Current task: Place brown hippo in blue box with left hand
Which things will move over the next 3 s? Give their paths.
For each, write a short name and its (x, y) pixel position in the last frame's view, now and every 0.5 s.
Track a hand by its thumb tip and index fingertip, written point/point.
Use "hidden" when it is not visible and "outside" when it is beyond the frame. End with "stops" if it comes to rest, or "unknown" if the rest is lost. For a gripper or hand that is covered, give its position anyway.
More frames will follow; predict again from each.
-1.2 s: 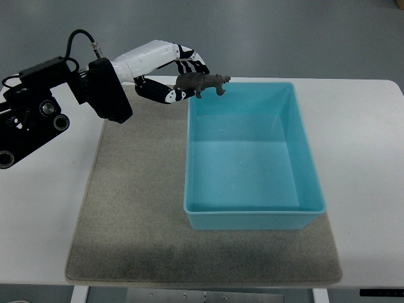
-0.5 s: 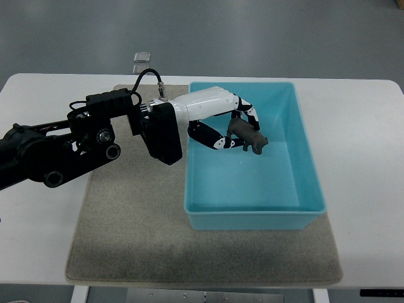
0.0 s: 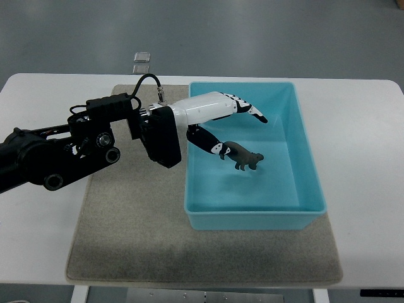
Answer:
black and white robot hand: (235, 153)/(266, 122) (230, 149)/(266, 97) (199, 93)/(207, 33) (153, 59)/(140, 8) (114, 47)/(91, 9) (96, 42)/(69, 14) (92, 40)/(66, 14)

